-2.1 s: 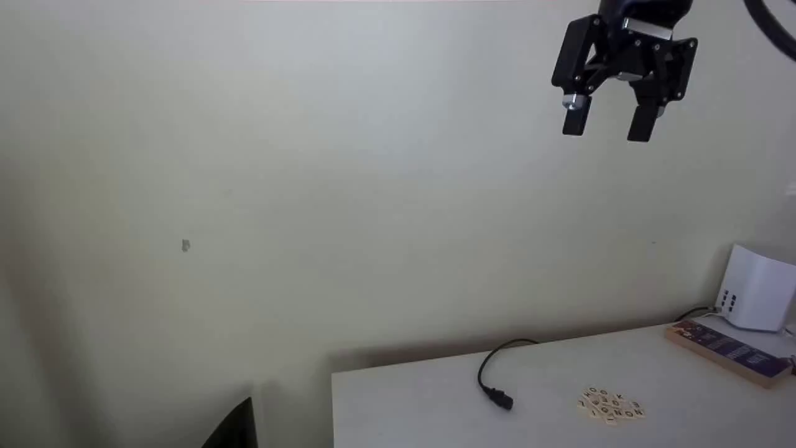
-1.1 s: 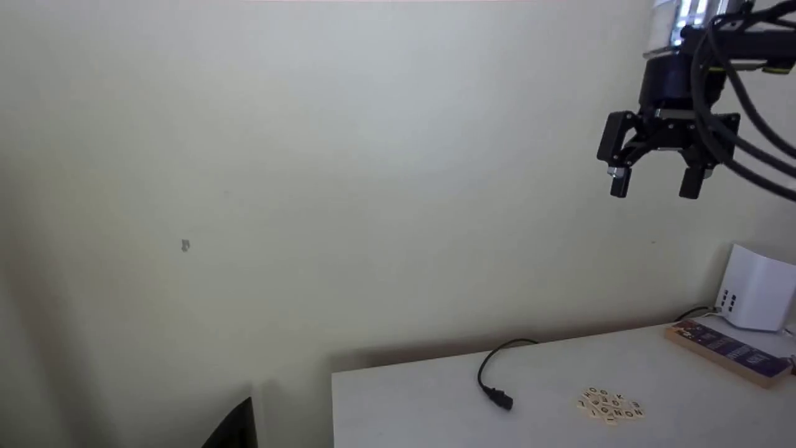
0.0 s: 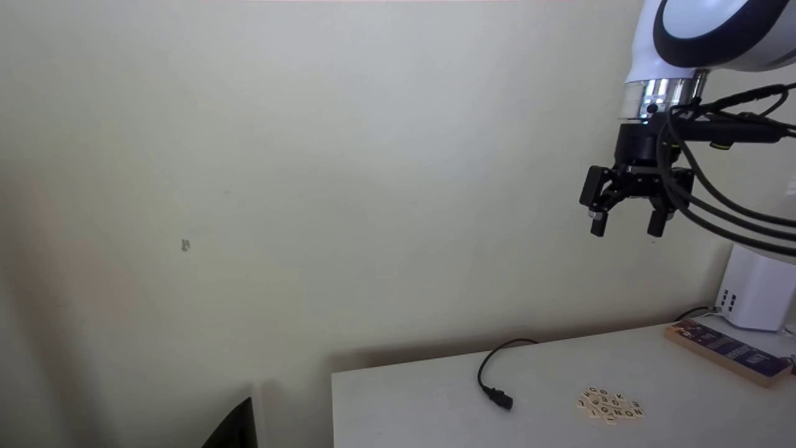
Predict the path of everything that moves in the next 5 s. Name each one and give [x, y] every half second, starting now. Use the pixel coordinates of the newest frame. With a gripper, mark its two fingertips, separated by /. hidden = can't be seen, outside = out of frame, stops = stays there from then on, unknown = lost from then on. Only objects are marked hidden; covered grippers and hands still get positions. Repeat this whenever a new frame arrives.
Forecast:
gripper: [652, 235]/[599, 235] [646, 294]/[594, 293] [628, 325]/[580, 323] [652, 358]/[604, 356] [655, 363]/[607, 363] [647, 367]/[600, 367] [630, 379]/[595, 380] [618, 392]/[607, 393] [614, 394]/[614, 394] stops

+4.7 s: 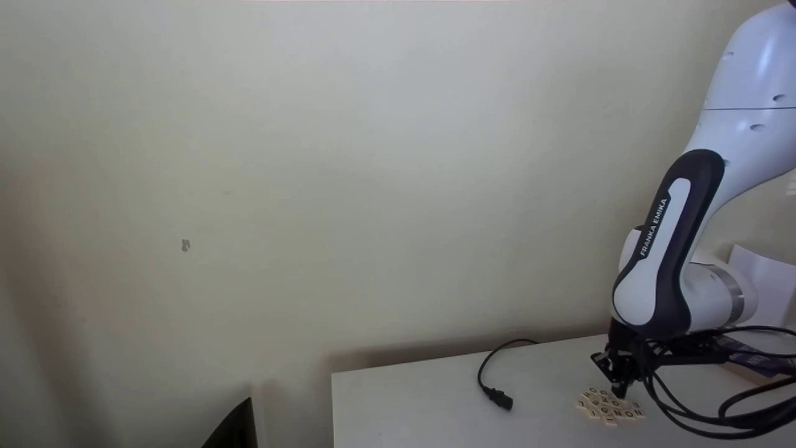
gripper: [618, 395]/[617, 395] [614, 395]/[614, 395] [609, 393]/[609, 393] [610, 393]/[610, 393] [610, 393]/[610, 393] [616, 392]/[615, 392] [623, 391]/[623, 391] [635, 396]/[635, 396] stops

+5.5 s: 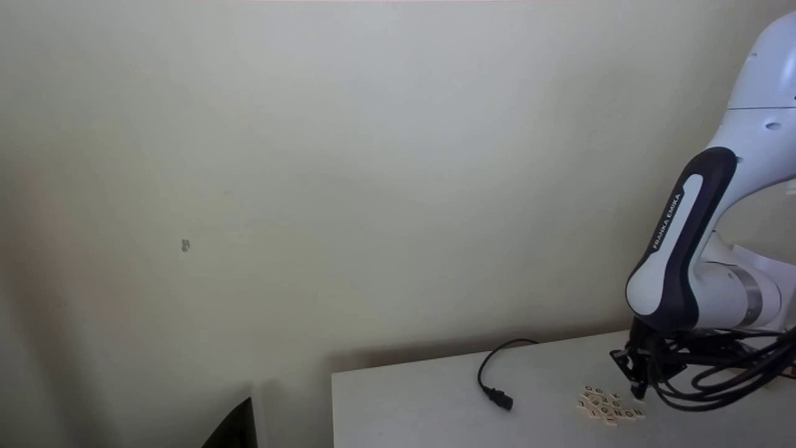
gripper: [637, 395]/[637, 395] [636, 395]/[635, 395] [635, 395]/[634, 395] [633, 395]/[632, 394] [633, 394]/[633, 394] [630, 394]/[630, 393] [622, 387]/[622, 387] stops

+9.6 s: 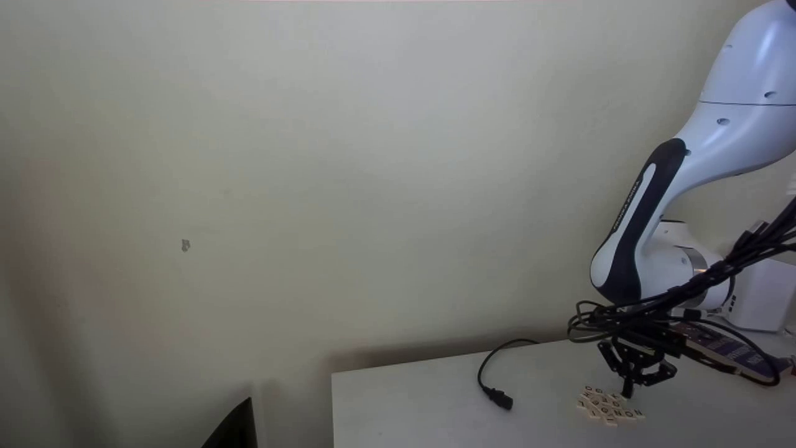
gripper: [628, 396]/[628, 396] [628, 395]/[627, 395] [628, 395]/[627, 395] [631, 391]/[631, 391] [629, 386]/[628, 386] [640, 393]/[639, 392] [635, 393]/[634, 393] [636, 402]/[636, 402] [652, 415]/[652, 415] [644, 409]/[644, 410] [640, 408]/[640, 408]

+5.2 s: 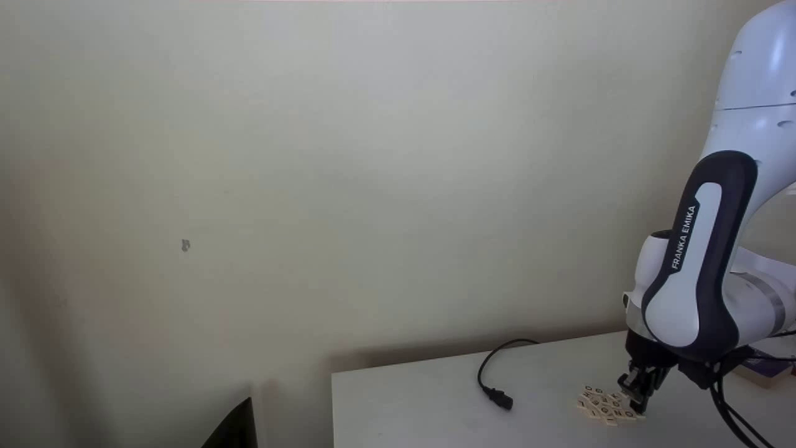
cream letter tile: [638, 412] [639, 413] [643, 411] [649, 406] [652, 403] [648, 399] [639, 394] [634, 391] stops
gripper: [637, 409]/[636, 410] [635, 411]/[635, 412] [641, 407]/[641, 407] [649, 404]/[648, 404] [655, 400]/[654, 400] [651, 396]/[650, 396] [642, 390]/[641, 390] [635, 388]/[634, 388] stops

